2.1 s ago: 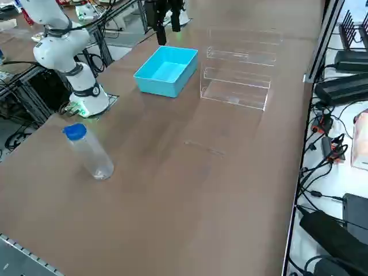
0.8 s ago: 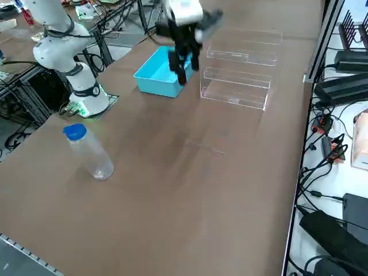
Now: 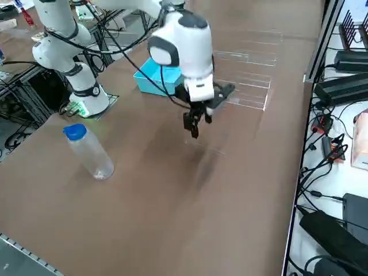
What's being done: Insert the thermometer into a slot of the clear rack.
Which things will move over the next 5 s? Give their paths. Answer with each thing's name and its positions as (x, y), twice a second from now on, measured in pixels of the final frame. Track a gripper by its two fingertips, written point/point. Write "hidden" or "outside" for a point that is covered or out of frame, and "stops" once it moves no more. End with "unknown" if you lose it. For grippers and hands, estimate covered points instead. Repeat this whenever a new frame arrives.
gripper: (195, 137)/(209, 123) (198, 147)/(211, 134) (198, 151)/(210, 138) (200, 153)/(210, 139) (200, 154)/(210, 141) (201, 156)/(210, 143) (201, 156)/(210, 144) (201, 156)/(209, 145) (202, 156)/(209, 146) (202, 156)/(209, 146) (204, 154)/(208, 148)

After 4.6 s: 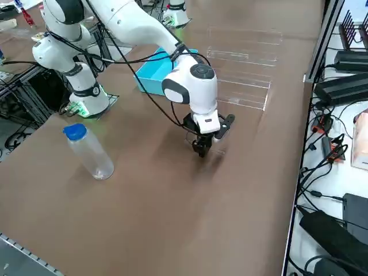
clear tube-shaped thermometer: (205, 148) (205, 147) (207, 142) (212, 131) (218, 113) (224, 92) (229, 75) (231, 70) (233, 69) stops
gripper: (202, 156)/(209, 147) (204, 154)/(208, 149) (205, 152)/(208, 149) (211, 142)/(213, 138) (220, 110)/(222, 106) (227, 90)/(228, 87) (232, 77)/(233, 73) (233, 72)/(234, 68) stops

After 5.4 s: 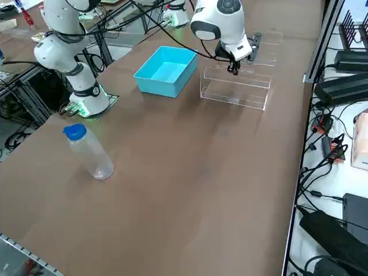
clear tube-shaped thermometer: (235, 69) (235, 69) (235, 69) (235, 69) (235, 71) (235, 74) (235, 76) (236, 79) stops
gripper: (236, 73)/(238, 69) (236, 74)/(238, 70) (237, 73)/(238, 69) (237, 74)/(238, 70) (236, 74)/(238, 70) (236, 76)/(238, 70) (236, 76)/(239, 68) (235, 81)/(240, 65) (234, 75)/(239, 58) (226, 66)/(231, 50) (214, 48)/(221, 34)

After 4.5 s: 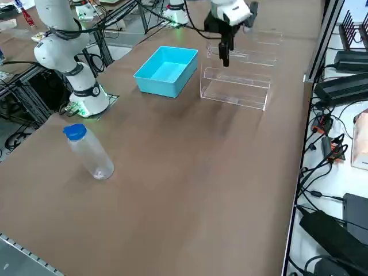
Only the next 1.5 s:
gripper: (226, 66)/(231, 50) (214, 48)/(221, 34) (193, 38)/(203, 24) (176, 33)/(187, 22)

